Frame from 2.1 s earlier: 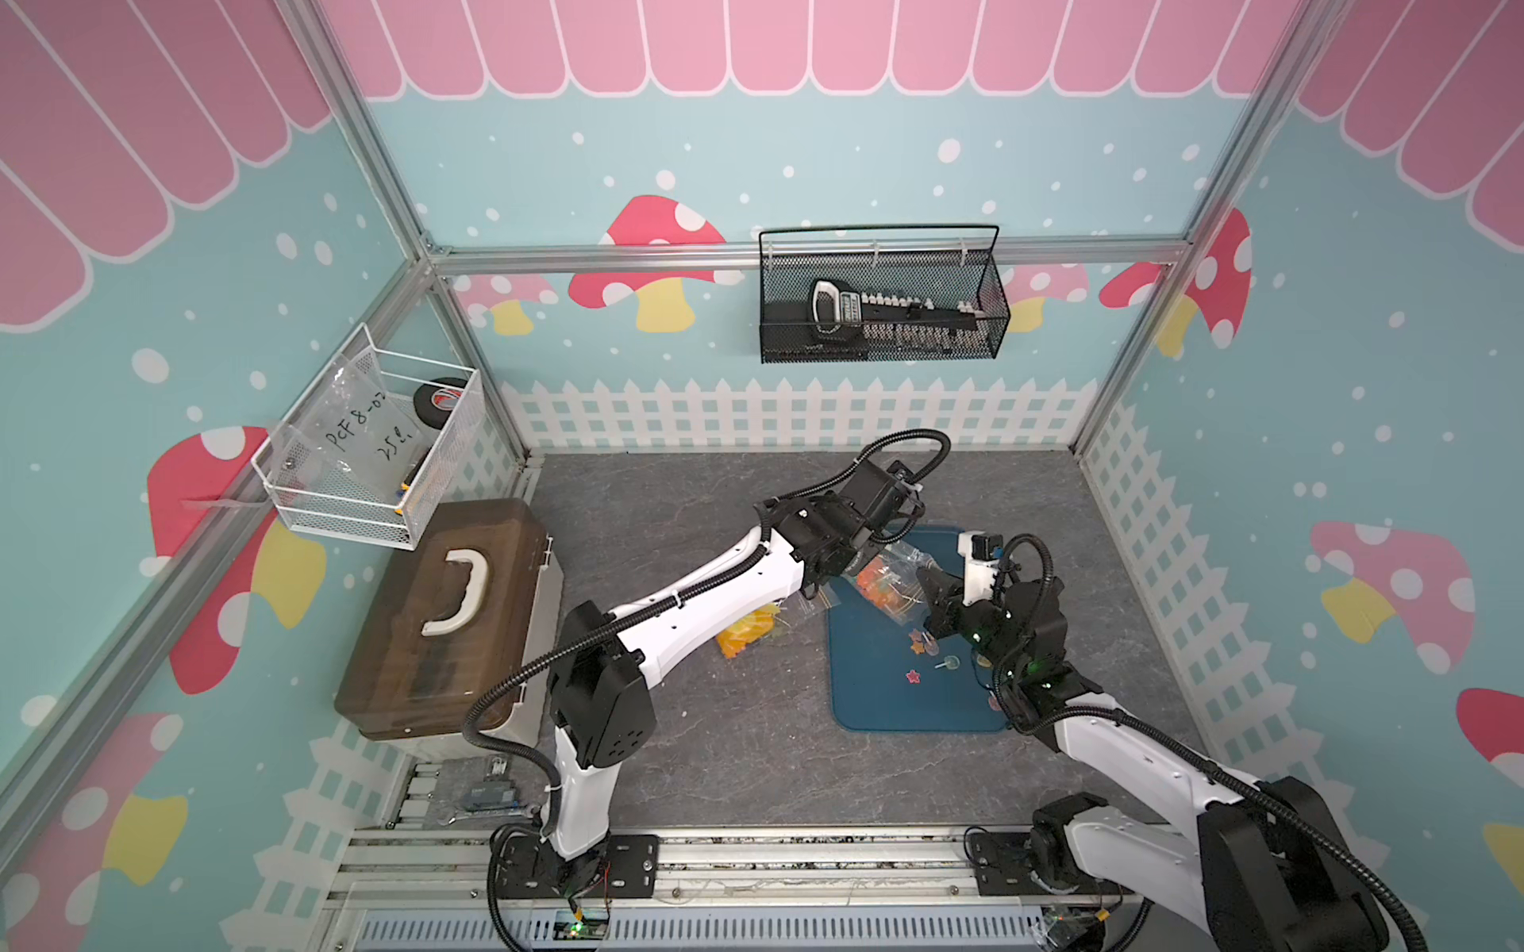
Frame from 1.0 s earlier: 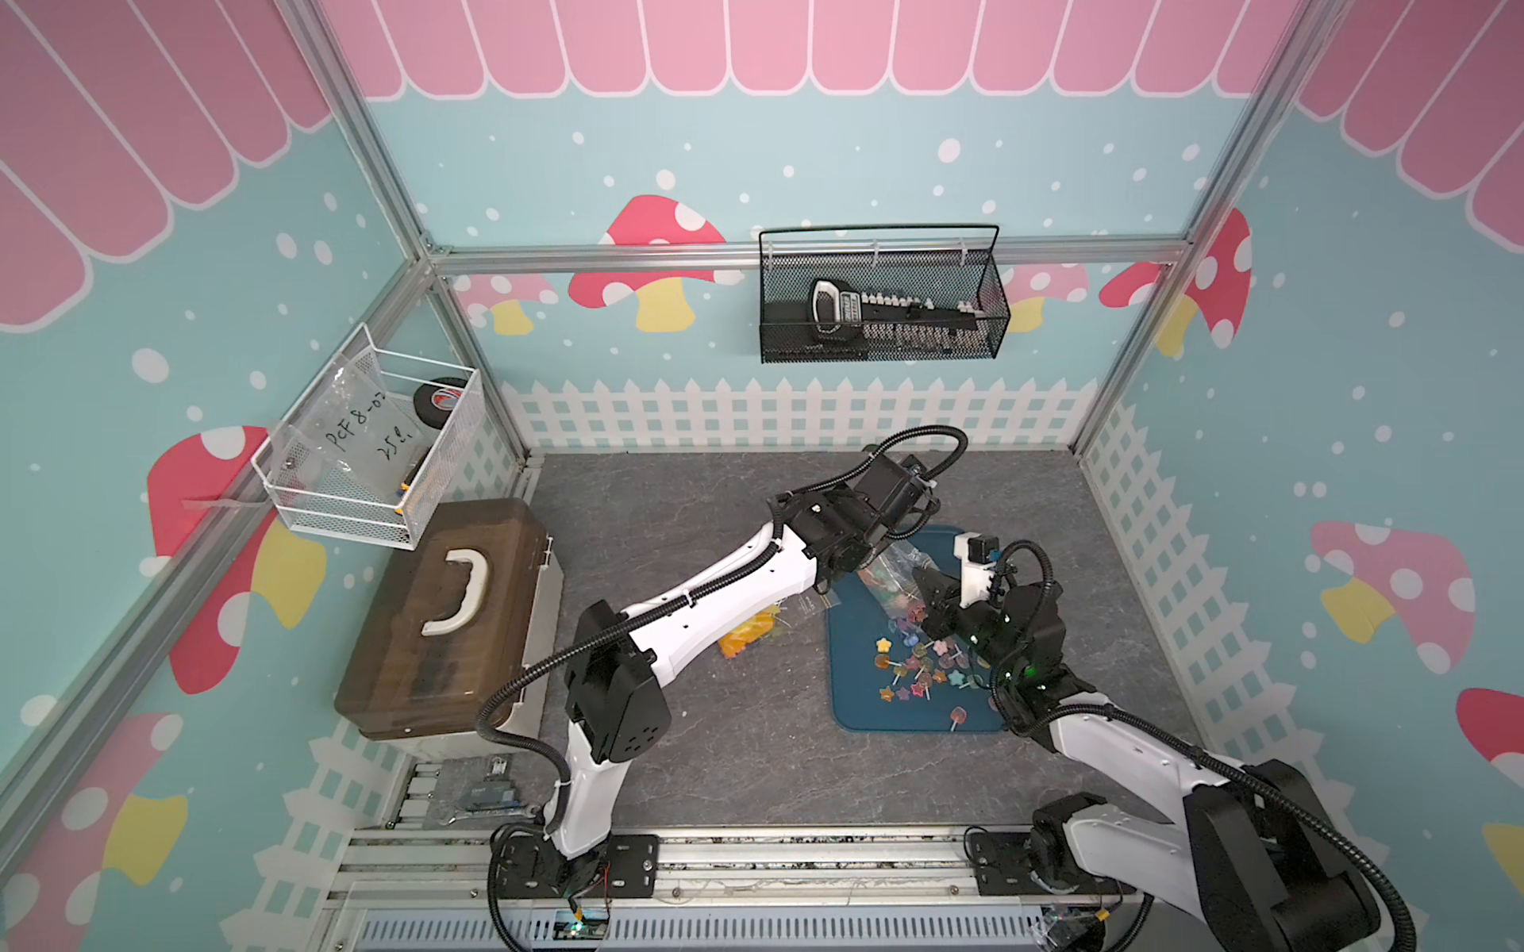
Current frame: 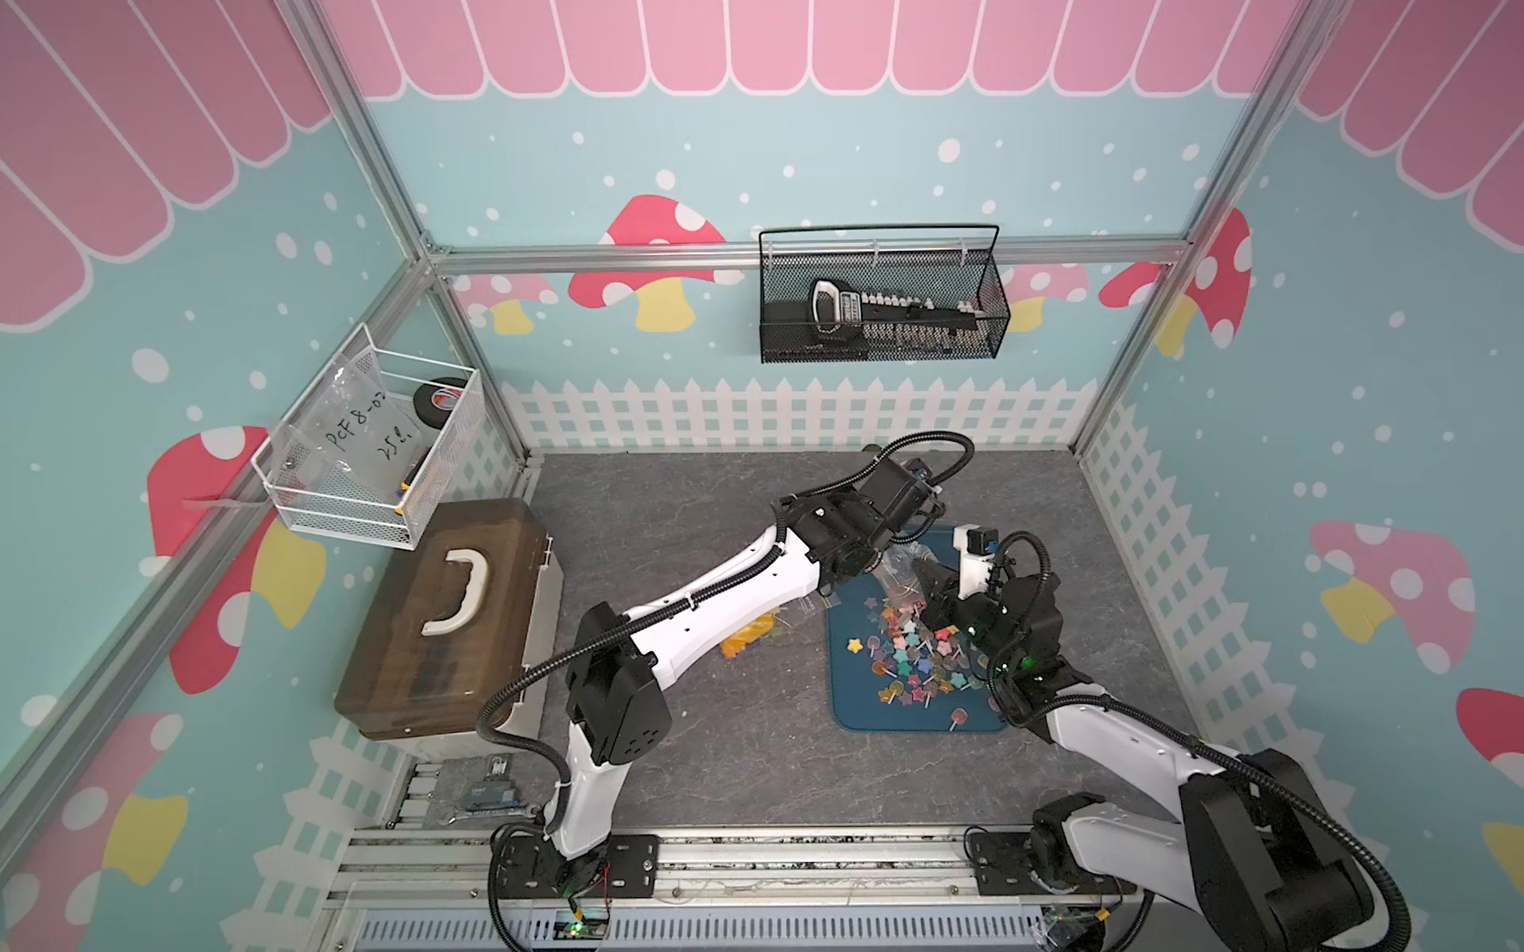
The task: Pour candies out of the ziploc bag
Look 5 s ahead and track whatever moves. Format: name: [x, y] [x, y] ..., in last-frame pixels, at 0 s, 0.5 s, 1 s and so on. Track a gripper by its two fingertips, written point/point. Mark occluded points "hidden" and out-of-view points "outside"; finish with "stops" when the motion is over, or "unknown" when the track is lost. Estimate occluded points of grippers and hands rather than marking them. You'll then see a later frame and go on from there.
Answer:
clear ziploc bag: [905, 574] [905, 569] [900, 567] [898, 560] [900, 561] [900, 558] [900, 552] [896, 548] [891, 541] [884, 537] [878, 536]
robot's right gripper: [914, 562]/[915, 561] [928, 552]/[929, 552] [927, 551]/[927, 551] [925, 544]/[928, 543] [920, 546]/[932, 542] [914, 552]/[943, 543] [915, 555]/[946, 541] [898, 568]/[931, 549] [887, 547]/[919, 529] [882, 537]/[903, 524] [888, 530]/[888, 530]

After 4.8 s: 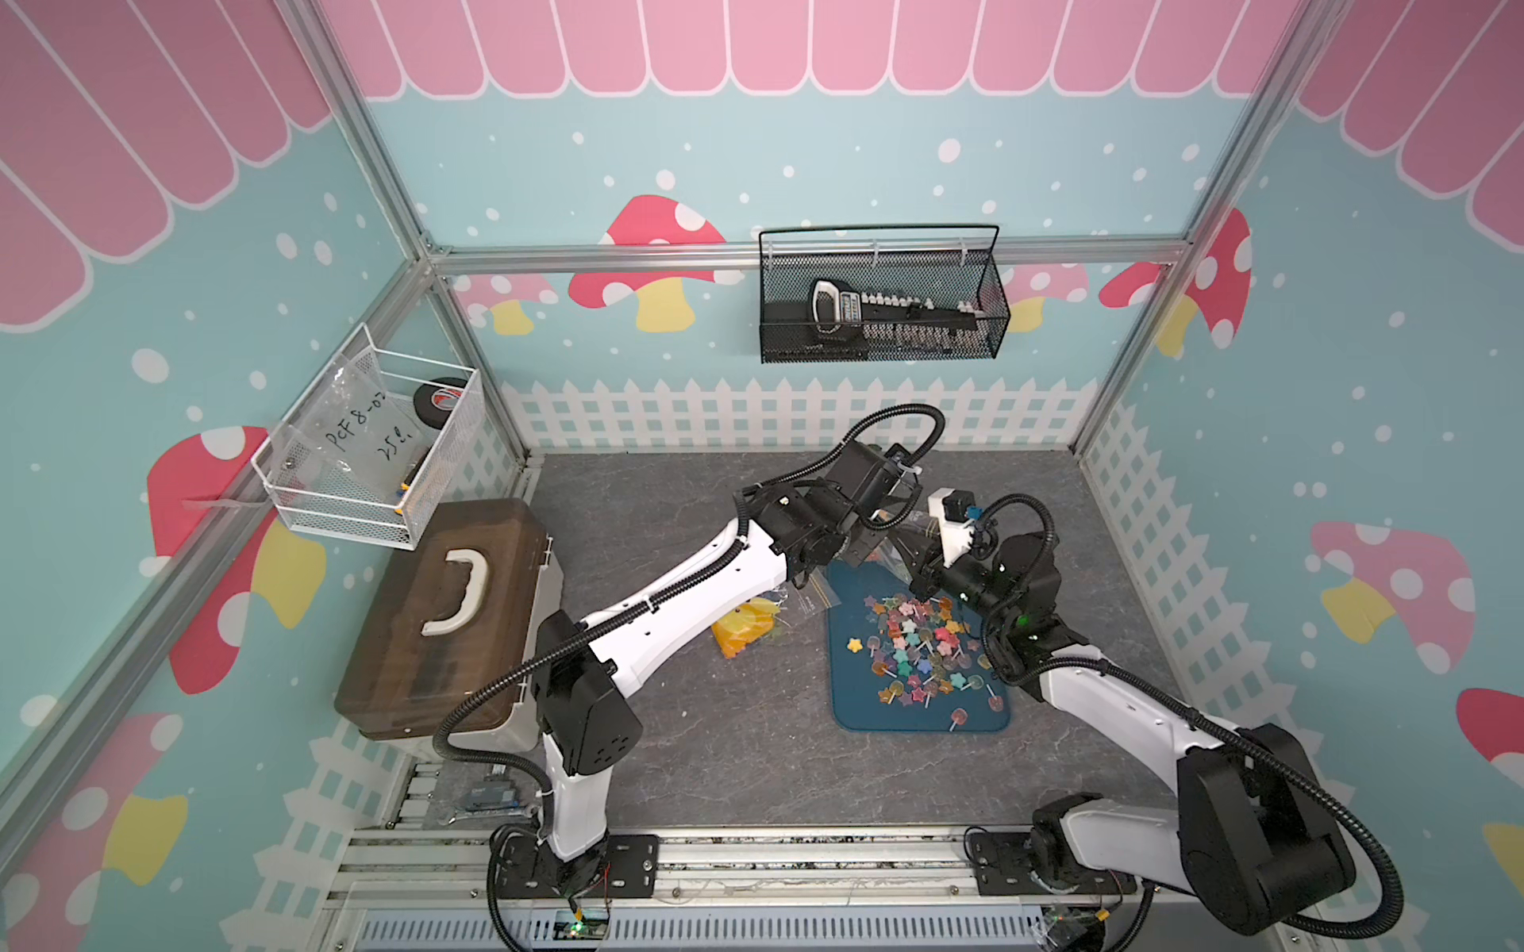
robot's left gripper: [855, 514]/[856, 515] [837, 520]/[838, 521] [815, 517]/[831, 529] [767, 518]/[809, 554] [793, 537]/[828, 579] [821, 537]/[850, 575] [847, 539]/[867, 566] [857, 554]/[866, 565] [855, 552]/[864, 563] [863, 553]/[864, 555] [852, 545]/[853, 545]

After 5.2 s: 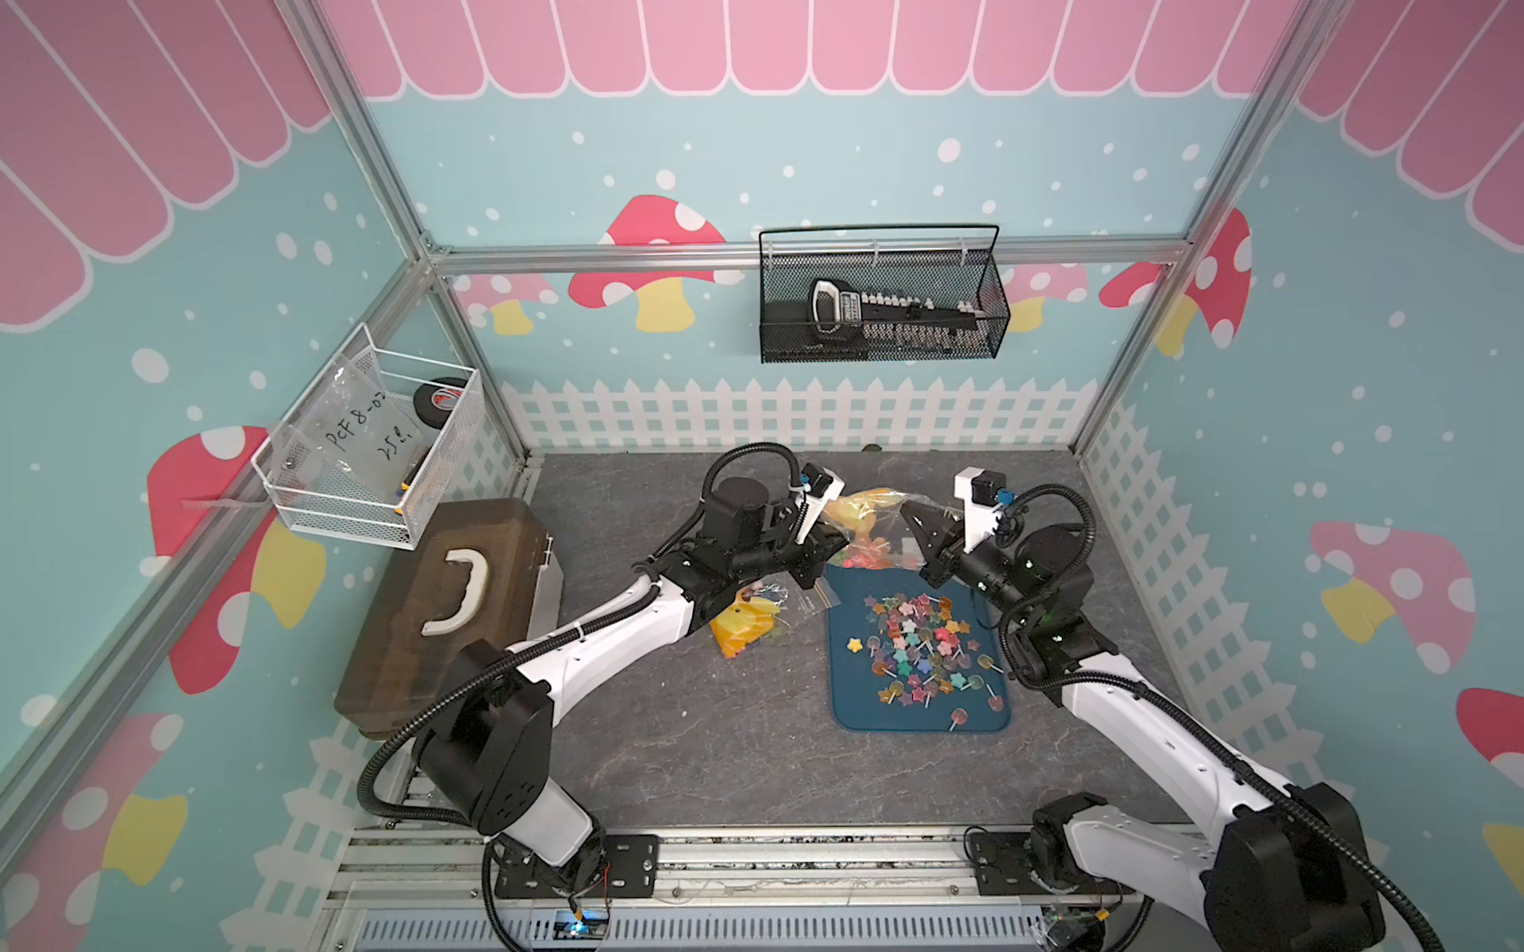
clear ziploc bag: [872, 528] [867, 545] [845, 557] [850, 545] [855, 550] [858, 556] [861, 563] [805, 588] [733, 617] [662, 646] [641, 659]
robot's left gripper: [854, 536]/[854, 536] [842, 549]/[842, 550] [819, 555]/[820, 556] [832, 534]/[832, 535] [832, 539]/[832, 540] [850, 534]/[851, 535] [861, 532]/[861, 533] [851, 532]/[852, 533] [670, 525]/[671, 526] [613, 645]/[613, 644] [575, 661]/[616, 633]
robot's right gripper: [902, 508]/[903, 507] [892, 529]/[892, 528] [869, 537]/[869, 537] [857, 526]/[858, 526] [860, 526]/[861, 526] [860, 526]/[862, 525] [868, 534]/[870, 533] [868, 536]/[886, 527] [896, 515]/[917, 497] [905, 510]/[925, 508] [895, 522]/[918, 522]

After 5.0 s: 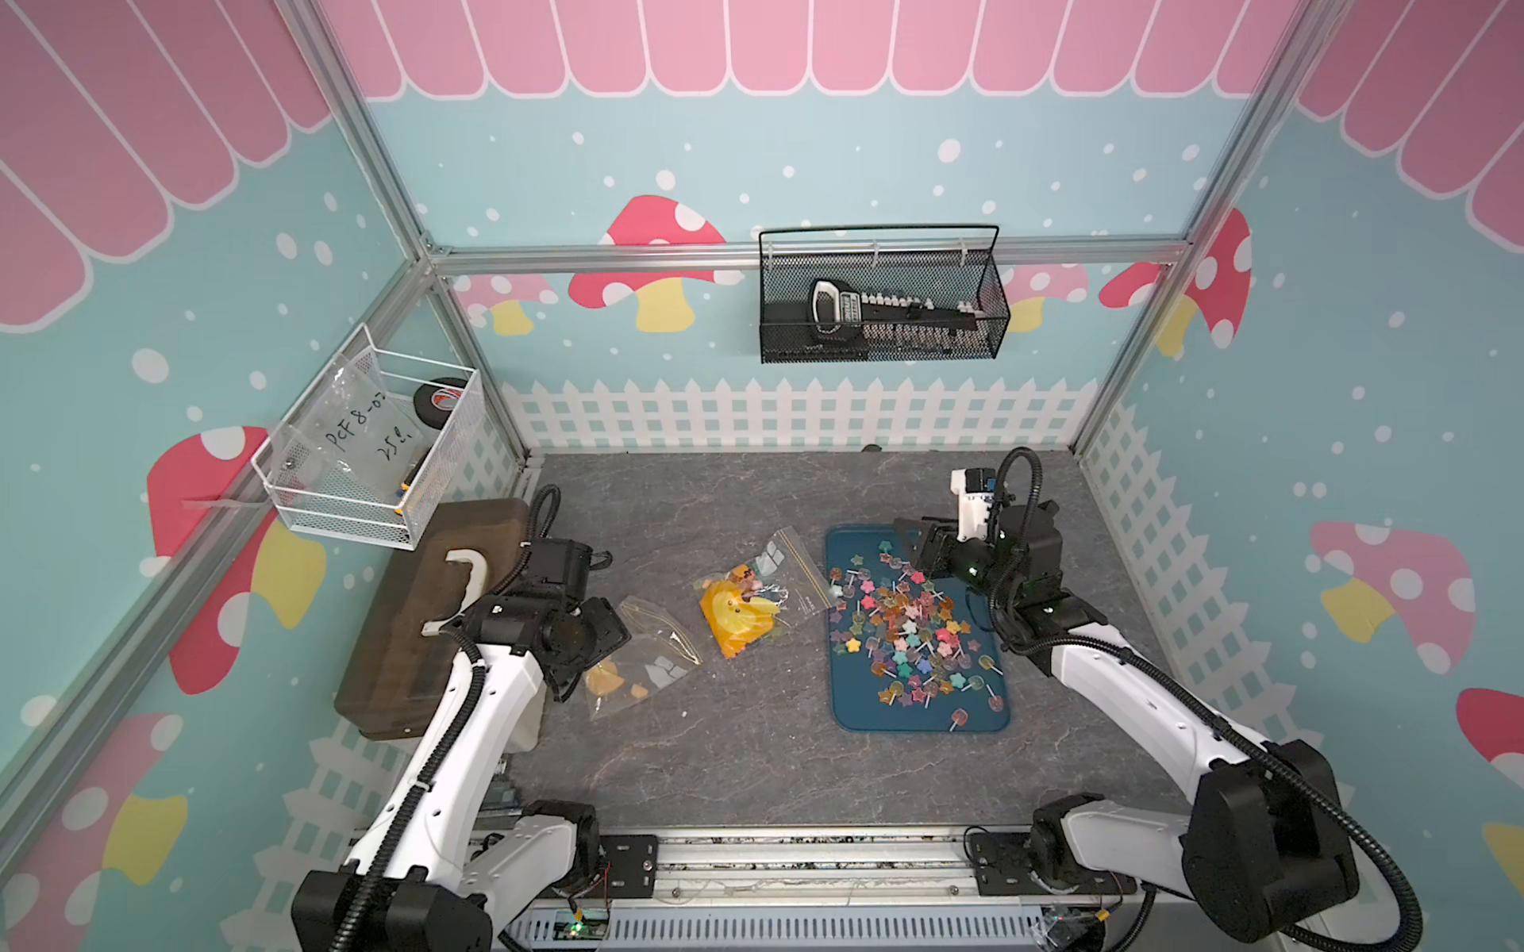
clear ziploc bag: [641, 659] [633, 664] [633, 669] [619, 663] [610, 659] [610, 659] [610, 659] [610, 659] [615, 662] [630, 672] [635, 675]
robot's left gripper: [575, 661]/[616, 633] [573, 595]/[626, 574] [733, 553]/[781, 547] [798, 544]/[842, 542] [796, 553]/[831, 554] [793, 559]/[819, 561] [800, 560]/[810, 561] [800, 562]/[805, 562] [802, 558]/[803, 558] [800, 573]/[801, 573] [823, 579]/[824, 579]
robot's right gripper: [895, 522]/[918, 522] [878, 524]/[904, 525] [892, 540]/[923, 545] [899, 568]/[931, 574] [905, 568]/[937, 574] [906, 568]/[937, 574] [905, 569]/[936, 574] [901, 573]/[931, 578] [897, 572]/[926, 576] [871, 580]/[890, 582] [851, 584]/[862, 588]

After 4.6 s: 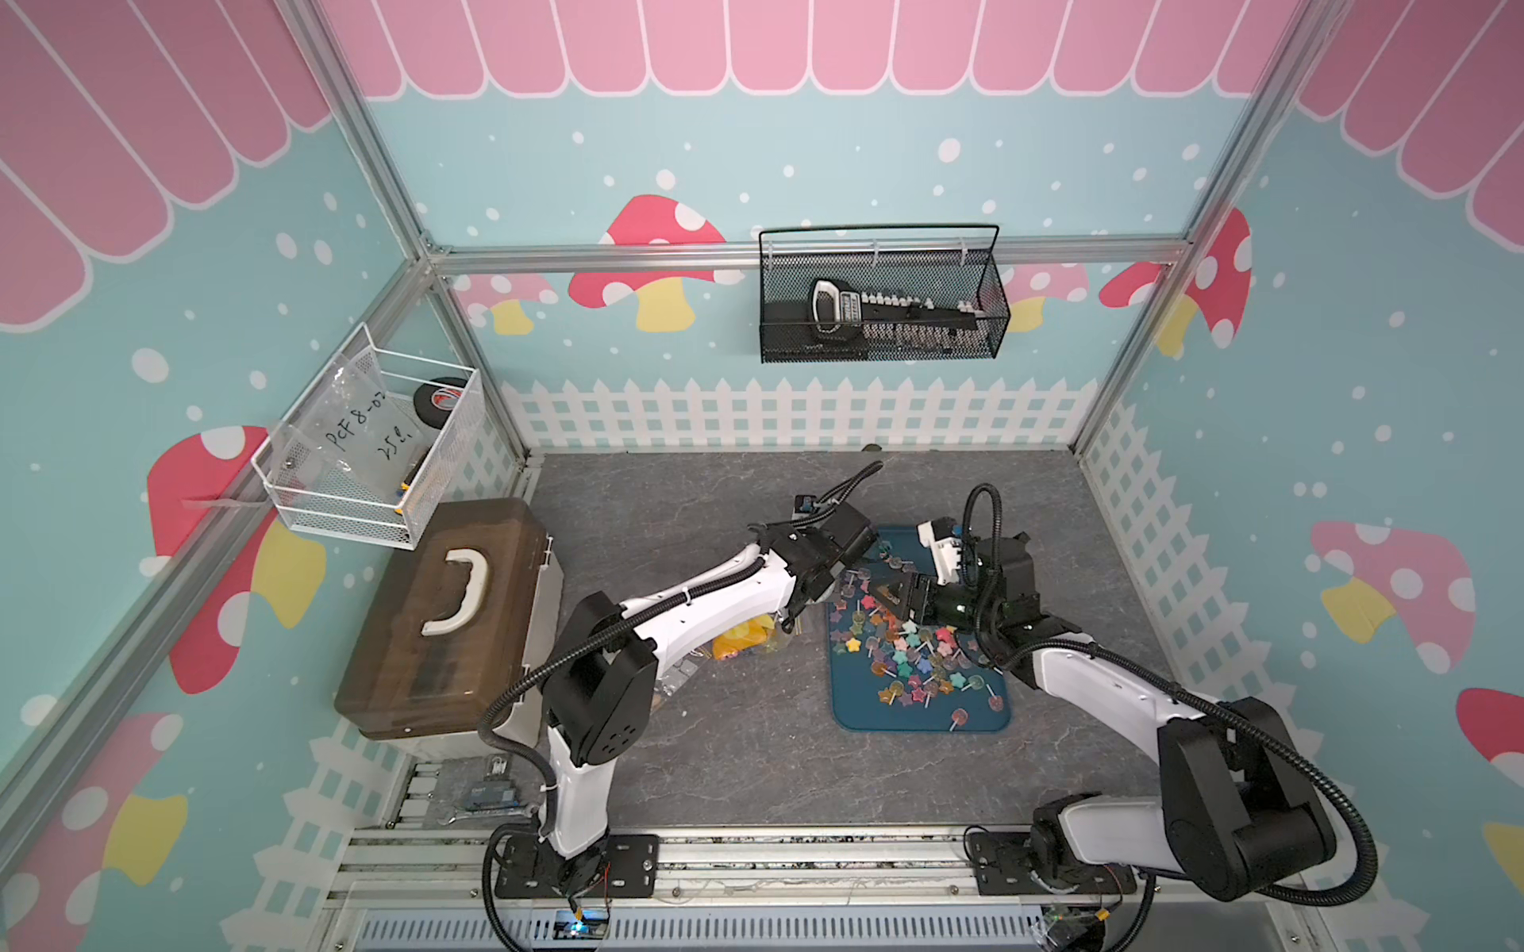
ziploc bag with yellow contents: [760, 612] [768, 614] [777, 617] [783, 619] [783, 619] [783, 619] [785, 618] [790, 615] stops
robot's right gripper: [869, 586]/[887, 588] [846, 586]/[856, 590] [829, 592]/[838, 596] [840, 576]/[853, 581] [832, 581]/[846, 586] [824, 588]/[829, 590] [829, 588]/[829, 588] [846, 598]/[847, 598] [859, 593]/[860, 593] [854, 567]/[867, 562] [825, 603]/[837, 563]

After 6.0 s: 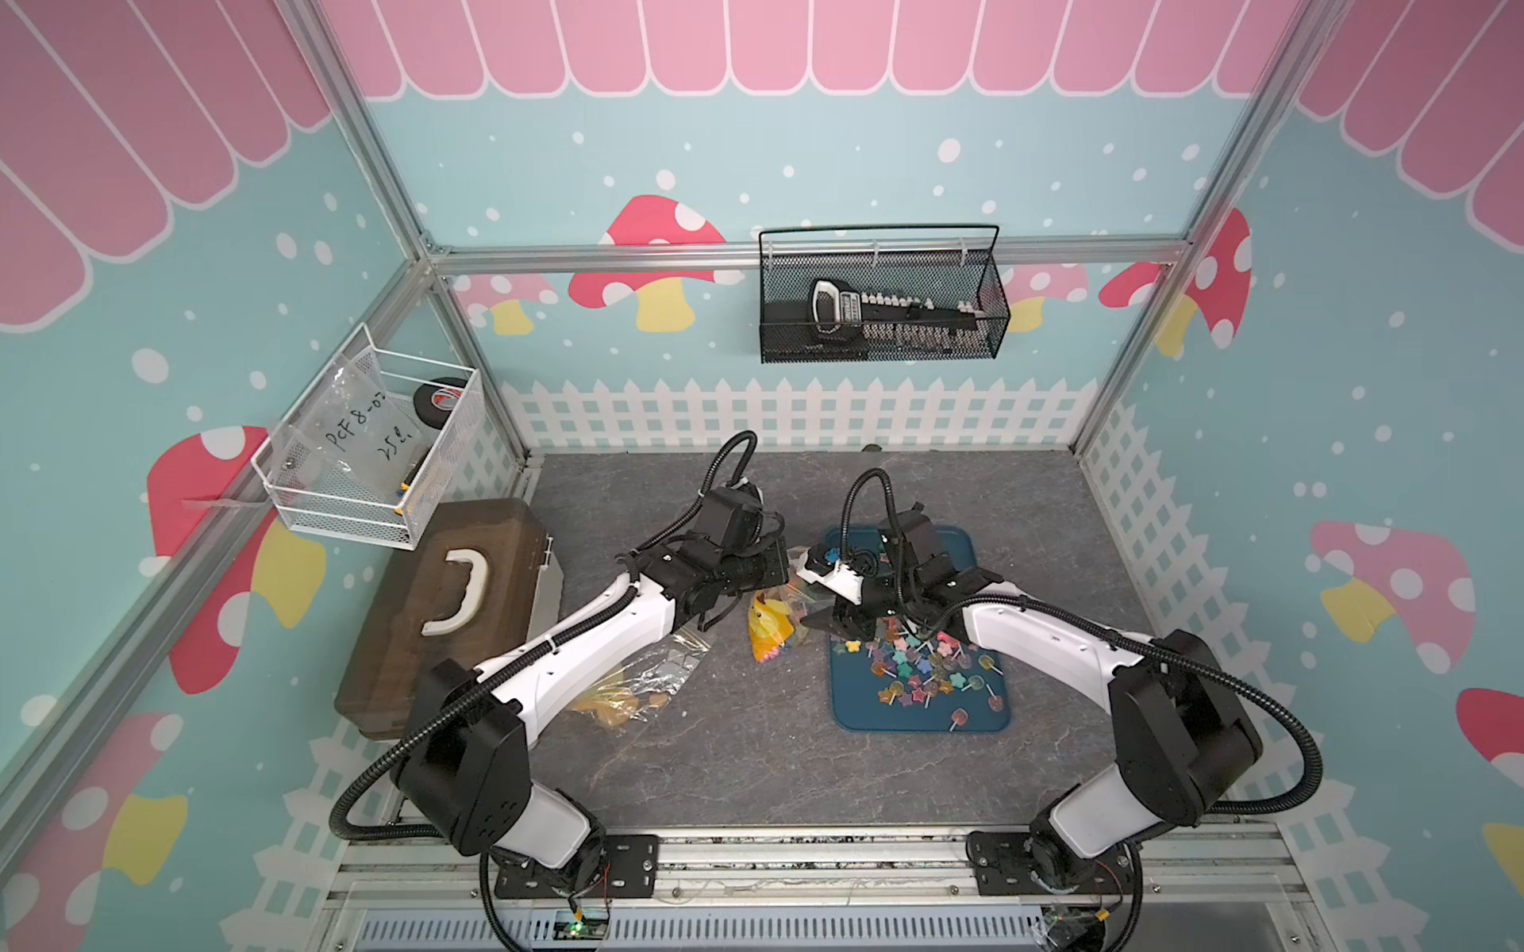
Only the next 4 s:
ziploc bag with yellow contents: [781, 609] [781, 609] [780, 610] [779, 611] [773, 614] [768, 618] [760, 617] [741, 627] [731, 649]
robot's left gripper: [785, 558]/[786, 558] [785, 558]/[786, 558] [785, 558]/[786, 558] [784, 557]/[785, 557] [783, 557]/[783, 557] [722, 553]/[761, 539] [672, 552]/[720, 560] [612, 548]/[671, 558] [619, 560]/[677, 569]
robot's right gripper: [802, 621]/[808, 593] [805, 610]/[817, 575] [794, 612]/[801, 579] [787, 626]/[791, 604] [790, 611]/[790, 610] [779, 614]/[779, 613] [761, 590]/[761, 590] [729, 589]/[729, 589] [717, 615]/[717, 615]

